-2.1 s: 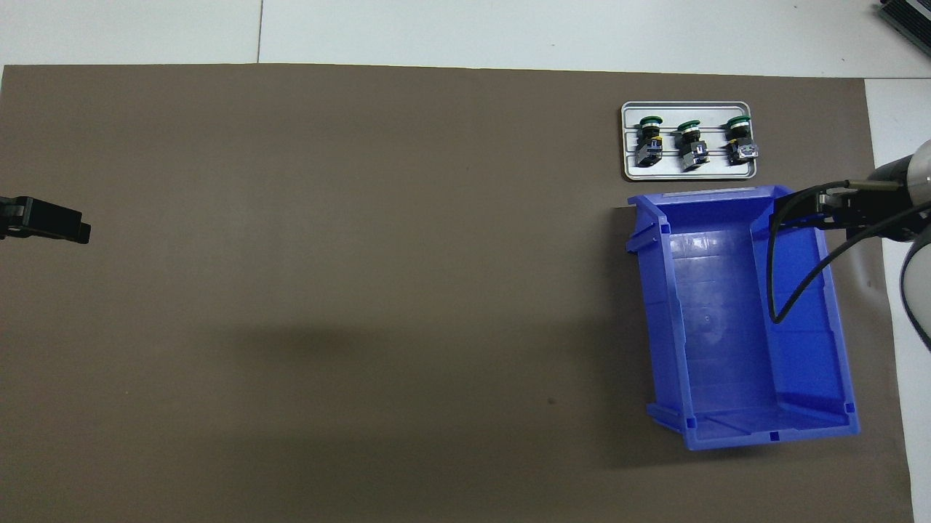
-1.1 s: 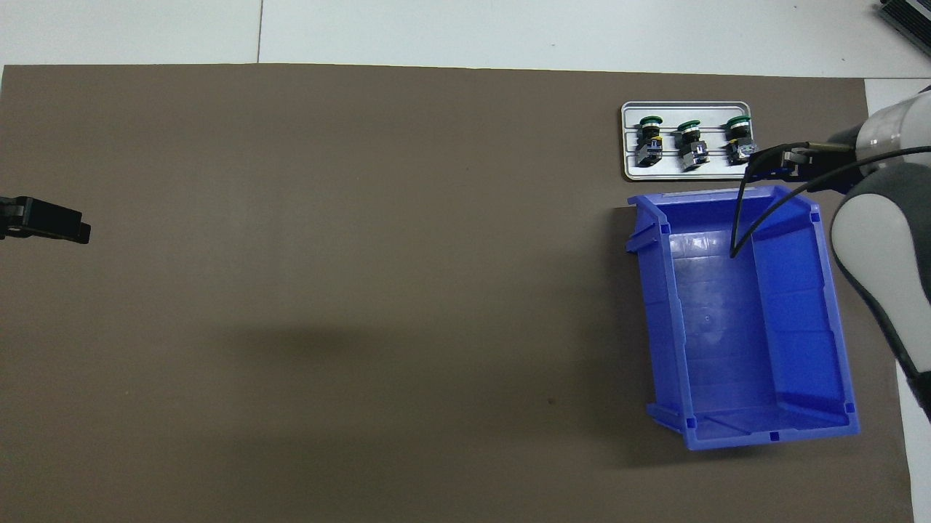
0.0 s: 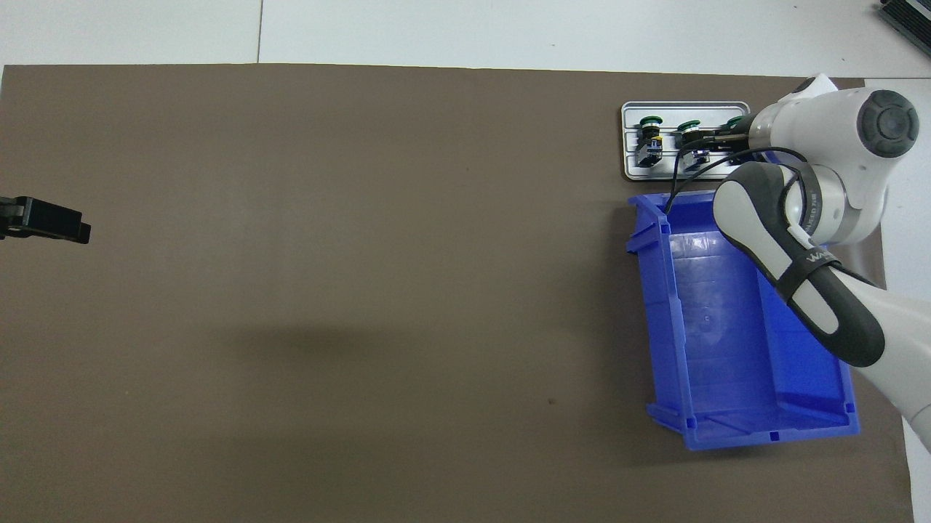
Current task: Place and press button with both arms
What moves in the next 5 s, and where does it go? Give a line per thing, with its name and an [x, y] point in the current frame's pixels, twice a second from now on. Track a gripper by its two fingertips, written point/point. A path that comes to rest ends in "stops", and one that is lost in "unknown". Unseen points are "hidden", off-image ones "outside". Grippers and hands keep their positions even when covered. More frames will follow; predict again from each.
green push button: [692, 145] [692, 145] [692, 145] [692, 145] [694, 143] [700, 138] [661, 126] [609, 119] [514, 128] [443, 152] [411, 191]
robot's right gripper: [728, 145]/[691, 145] [722, 146]/[684, 148] [716, 148]/[680, 149] [707, 153]/[681, 154] [702, 153]/[685, 154] [717, 145]/[699, 146] [683, 131]/[664, 129] [553, 128]/[533, 122] [480, 140]/[462, 132] [413, 192]/[397, 183] [412, 207]/[398, 197]

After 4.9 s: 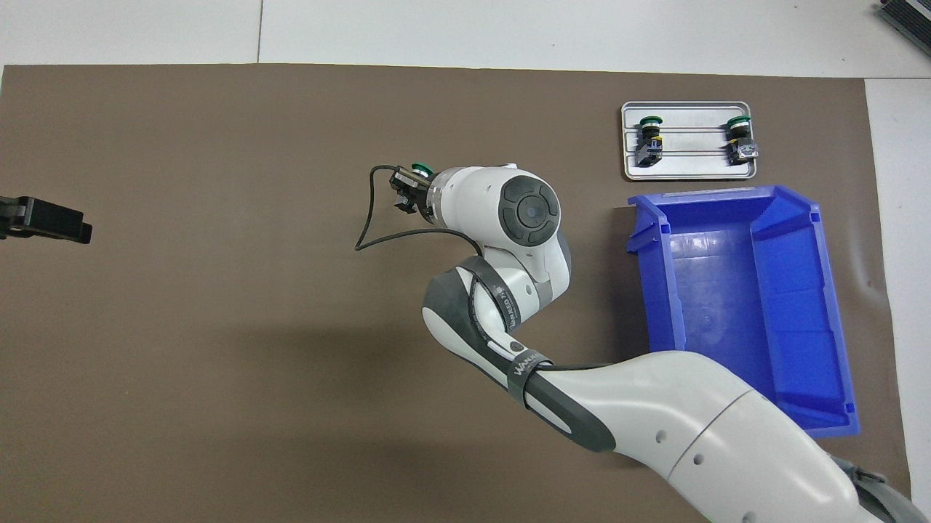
green push button: [415, 187] [399, 202] [411, 202] [423, 198] hidden [428, 247] hidden hidden [428, 250] stops
robot's left gripper: [80, 233]/outside [80, 233]/outside [79, 229]/outside [80, 233]/[1, 219] [79, 235]/[2, 216] [78, 229]/outside [78, 226]/outside [80, 223]/outside [131, 215]/[59, 186] [188, 232]/[150, 174] [300, 248]/[279, 189]
robot's right gripper: [418, 203]/[403, 193] [394, 221]/[380, 209] [423, 210]/[414, 196] [435, 221]/[427, 205] [430, 244]/[424, 227] [421, 256]/[416, 239] [427, 258]/[422, 237] [439, 268]/[430, 228] [492, 227]/[480, 184] [611, 207]/[578, 167] [742, 207]/[689, 183]

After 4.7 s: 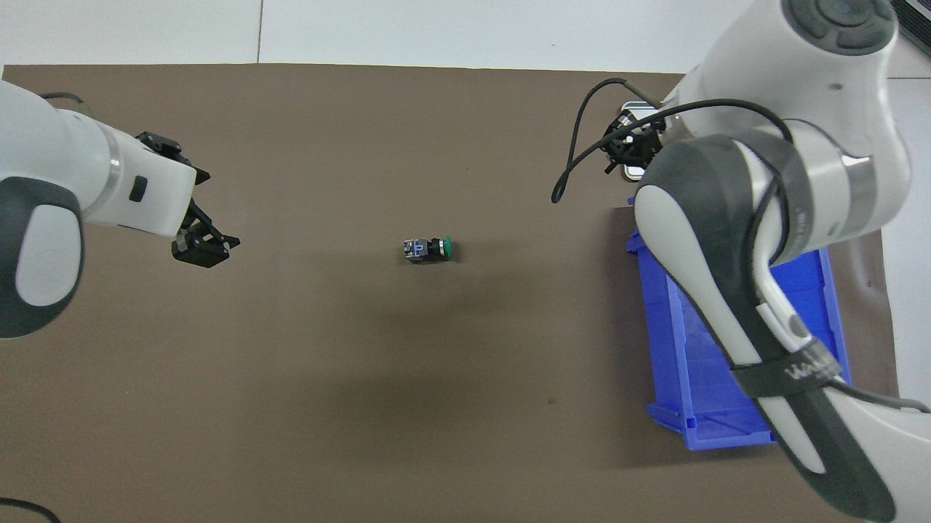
green push button: [428, 250] [428, 250] hidden hidden hidden hidden hidden hidden hidden [300, 232] [295, 229]
robot's left gripper: [228, 239]/[199, 178] [343, 254]/[323, 197] [406, 262]/[386, 212] [444, 268]/[424, 223] [444, 268]/[426, 224] [450, 277]/[434, 235] [442, 268]/[434, 246] [433, 244]/[421, 223] [385, 246]/[372, 226] [328, 239]/[317, 221] [314, 230]/[303, 214]
robot's right gripper: [662, 205]/[619, 171] [784, 215]/[728, 196] [809, 248]/[752, 238] [817, 246]/[750, 239] [839, 243]/[767, 240] [841, 242]/[768, 240] [838, 242]/[765, 240] [832, 241]/[758, 240] [832, 241]/[758, 240] [825, 241]/[751, 241] [822, 242]/[749, 242]

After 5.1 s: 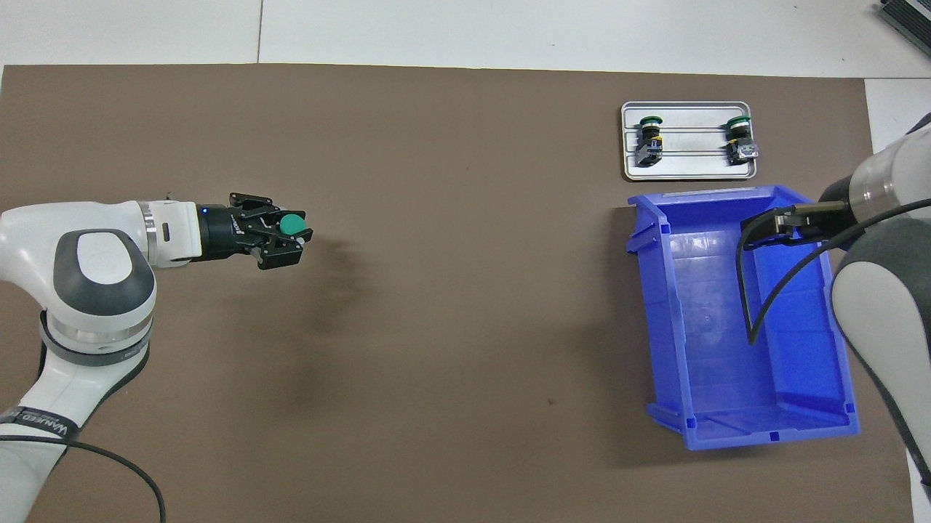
green push button: [294, 228] [317, 242] [341, 256] [364, 270] [353, 271] [348, 272] [348, 277] [349, 285] stops
robot's left gripper: [316, 233]/[305, 217] [346, 242]/[336, 227] [380, 253]/[370, 237] [384, 265]/[374, 250] [380, 265]/[373, 255] [373, 263]/[364, 251] [369, 271]/[347, 244] [364, 267]/[341, 241] [363, 270]/[341, 246] [340, 265]/[319, 241] [321, 262]/[298, 242]

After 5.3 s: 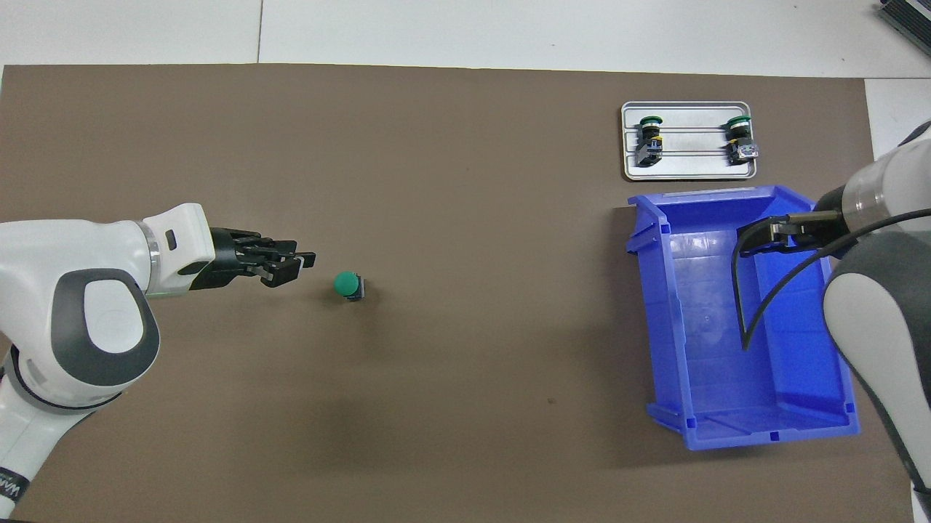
robot's left gripper: [313, 257]/[292, 243] [310, 257]/[309, 257] [326, 267]/[326, 267] [348, 277]/[348, 276] [350, 276]/[349, 275] [317, 285]/[304, 278] [192, 291]/[133, 278] [93, 237]/[15, 223] [86, 234]/[6, 224] [92, 243]/[13, 235] [86, 244]/[5, 236]
robot's right gripper: [817, 249]/[745, 249] [817, 249]/[745, 249] [817, 249]/[745, 249] [818, 249]/[745, 249] [811, 251]/[741, 249] [813, 252]/[743, 248] [803, 252]/[733, 249] [620, 259]/[552, 255] [445, 252]/[394, 249] [379, 263]/[333, 261] [373, 265]/[327, 264]

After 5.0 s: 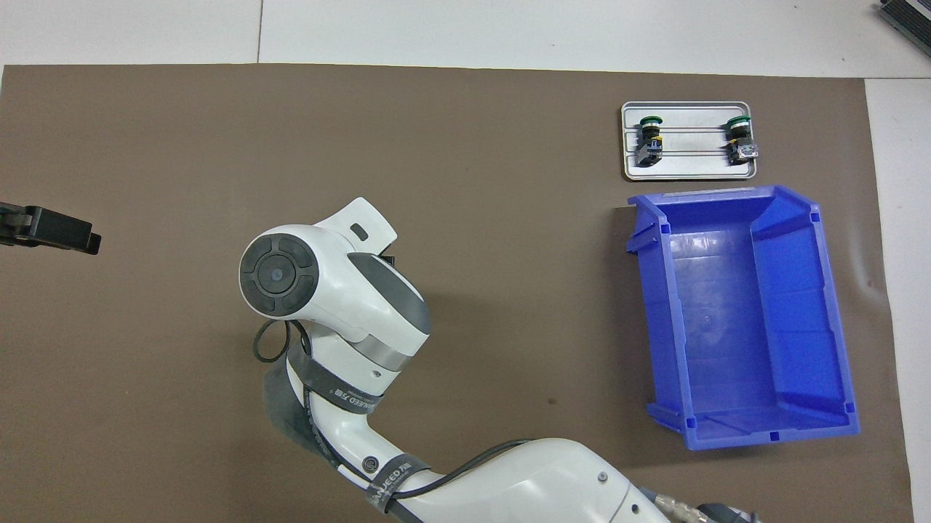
green push button: hidden hidden hidden hidden hidden hidden hidden [499, 162] [647, 156] [735, 217] [742, 248]
robot's right gripper: [374, 265]/[328, 263] [370, 279]/[326, 277] [371, 279]/[330, 277] [367, 280]/[337, 278] [364, 280]/[340, 279] [366, 279]/[342, 277] [396, 249]/[372, 246] [532, 168]/[503, 166] [674, 150]/[643, 149] [762, 206]/[732, 203] [765, 240]/[737, 237]

